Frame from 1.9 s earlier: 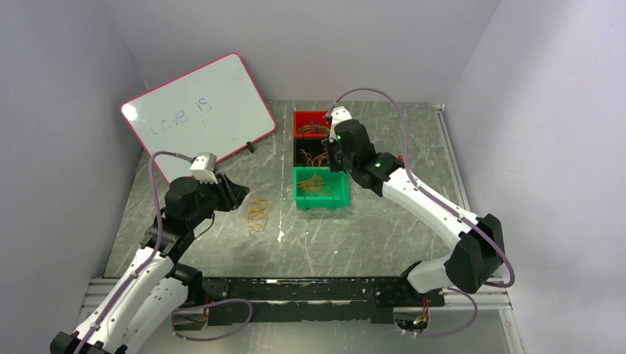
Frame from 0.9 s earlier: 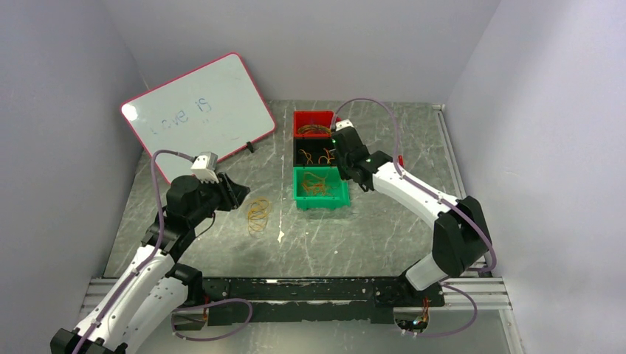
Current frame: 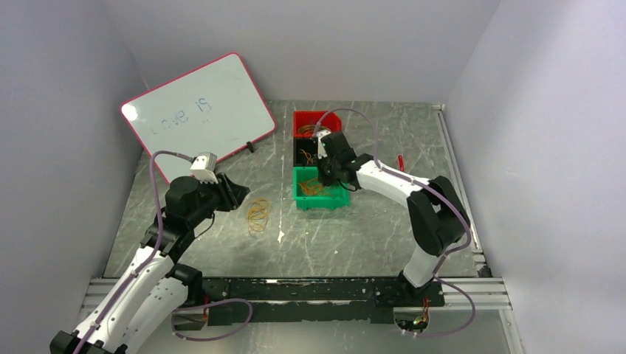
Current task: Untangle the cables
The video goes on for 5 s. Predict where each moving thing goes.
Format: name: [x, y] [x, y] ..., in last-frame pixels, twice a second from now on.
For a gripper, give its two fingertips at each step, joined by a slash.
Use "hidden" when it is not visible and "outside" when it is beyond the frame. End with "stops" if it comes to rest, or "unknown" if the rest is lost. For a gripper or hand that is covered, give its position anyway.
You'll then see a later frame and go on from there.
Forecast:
yellow cable: [257, 216] [257, 216] [257, 216] [257, 216] [257, 216] [257, 216] [257, 216] [258, 216] [259, 207] [261, 184] [270, 171]
robot's left gripper: [240, 188]/[248, 188] [239, 189]/[248, 190] [239, 190]/[248, 190] [238, 190]/[248, 189] [229, 188]/[241, 187] [223, 191]/[238, 189] [223, 191]/[238, 189] [224, 191]/[237, 189] [223, 190]/[238, 188] [225, 185]/[240, 186] [236, 173]/[256, 183]
robot's right gripper: [320, 180]/[320, 179] [318, 180]/[320, 180] [321, 172]/[329, 168] [320, 165]/[331, 160] [270, 191]/[278, 184] [261, 206]/[269, 200] [261, 208]/[267, 203] [260, 207]/[262, 206] [257, 189]/[258, 189] [261, 174]/[261, 174] [273, 160]/[273, 160]

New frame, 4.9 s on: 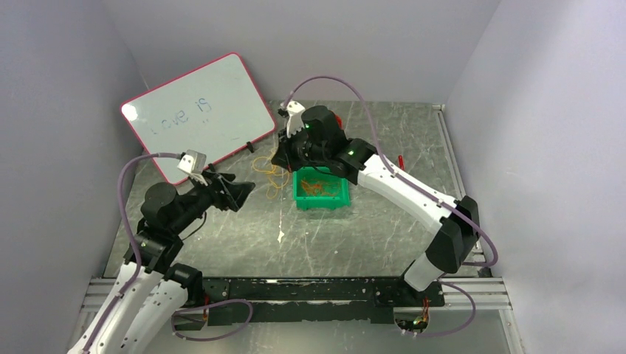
yellow cable: [270, 171] [268, 166] [267, 165] [265, 163] [263, 164] [273, 164] [286, 158] [343, 109] [325, 135] [308, 146] [304, 145]
robot's left gripper: [235, 175]/[253, 183] [248, 163]/[267, 180] [259, 150]/[277, 170] [265, 154]/[279, 169] [271, 173]/[274, 176] [266, 184]/[267, 185] [263, 183]/[263, 183] [252, 196]/[257, 196] [251, 190]/[260, 192] [251, 175]/[266, 183] [260, 158]/[277, 172]
robot's right gripper: [273, 160]/[273, 160] [268, 159]/[268, 158] [264, 162]/[264, 162] [262, 160]/[262, 160] [261, 153]/[261, 153] [283, 131]/[283, 131] [318, 127]/[319, 127] [342, 106]/[342, 106] [334, 109]/[334, 109] [322, 118]/[322, 118] [313, 119]/[313, 119]

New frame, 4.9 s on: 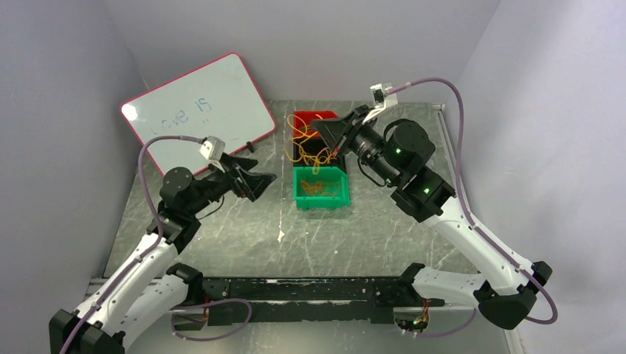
yellow cable: [305, 144] [301, 152] [304, 154] [301, 149] [297, 150] [296, 143] [306, 136] [313, 131] [344, 126] [320, 136] [327, 143]
robot's left gripper: [258, 161]/[275, 174] [279, 148]/[296, 165] [286, 137]/[306, 152] [297, 137]/[309, 146] [302, 157]/[310, 162] [303, 177]/[305, 179] [294, 191]/[296, 192] [283, 191]/[285, 192] [265, 205]/[272, 206] [257, 197]/[267, 198] [243, 191]/[257, 191]
robot's right gripper: [314, 120]/[314, 120] [308, 121]/[308, 121] [303, 122]/[303, 122] [298, 124]/[298, 124] [294, 123]/[294, 123] [298, 119]/[298, 119] [322, 103]/[322, 103] [342, 91]/[342, 91] [356, 82]/[356, 82] [342, 92]/[342, 92] [328, 107]/[328, 107]

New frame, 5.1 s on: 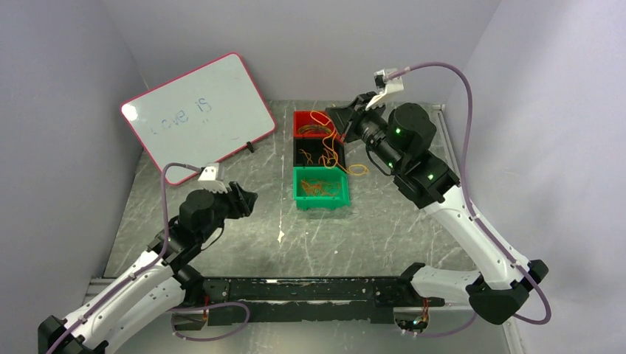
yellow cable: [334, 145] [325, 143] [331, 136] [328, 129] [325, 133] [322, 146] [320, 149] stops
robot's left gripper: [241, 193]/[256, 193] [228, 183]/[244, 180] [217, 169]/[233, 166] [217, 161]/[235, 160] [219, 161]/[237, 160] [221, 161]/[238, 160] [221, 161]/[238, 160] [222, 161]/[239, 160] [222, 160]/[239, 159] [218, 156]/[237, 155] [216, 158]/[234, 157]
robot's right gripper: [328, 108]/[329, 108] [339, 98]/[340, 98] [333, 95]/[333, 95] [326, 90]/[326, 90] [322, 103]/[322, 102] [322, 121]/[322, 121] [321, 145]/[321, 145] [316, 154]/[316, 153] [311, 160]/[314, 159] [310, 150]/[319, 147] [316, 155]/[328, 151]

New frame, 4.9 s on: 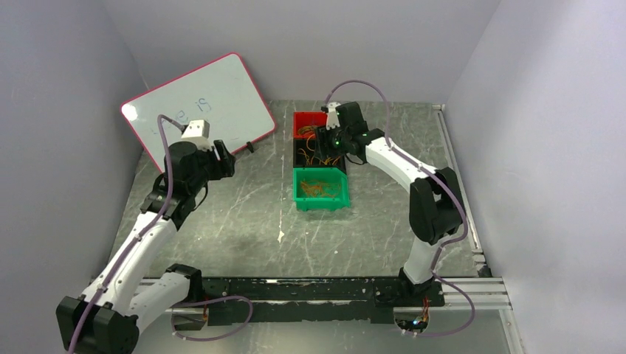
yellow cable: [319, 151] [320, 151] [319, 152] [323, 152] [324, 153] [325, 155] [326, 155] [326, 155] [335, 169] [333, 175] [330, 180]
thin orange cable: [315, 189] [315, 189] [315, 189] [315, 189] [315, 189] [315, 189] [315, 189] [315, 190] [303, 192] [296, 186] [289, 180]
green bin: [321, 189] [321, 189] [321, 189] [321, 189] [321, 189] [321, 189] [321, 189] [321, 190] [306, 192] [299, 186] [292, 181]
black bin: [319, 154] [319, 154] [319, 154] [319, 154] [319, 154] [319, 154] [319, 154] [319, 154] [329, 165] [329, 169] [328, 174]
red bin: [318, 126] [318, 126] [318, 126] [318, 126] [318, 126] [318, 126] [318, 126] [318, 126] [346, 140] [354, 154] [361, 167]
robot's right gripper: [315, 155]/[327, 151] [322, 147]/[326, 146] [318, 158]/[319, 158] [317, 139]/[327, 133] [312, 174]/[320, 161] [312, 181]/[319, 167] [311, 177]/[317, 163] [313, 179]/[319, 167] [312, 178]/[315, 174] [303, 174]/[308, 172] [303, 172]/[308, 172]

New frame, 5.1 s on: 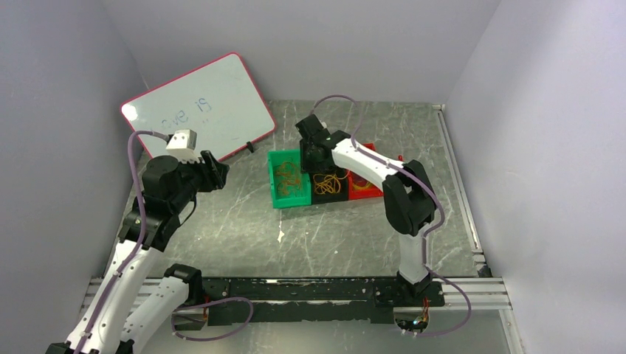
robot's right gripper: [303, 172]/[310, 172] [299, 166]/[310, 165] [320, 181]/[331, 178] [327, 185]/[330, 185] [309, 173]/[312, 172] [310, 166]/[319, 163] [333, 161]/[346, 161] [340, 161]/[350, 161] [340, 159]/[346, 160] [341, 159]/[342, 159] [336, 157]/[336, 157]

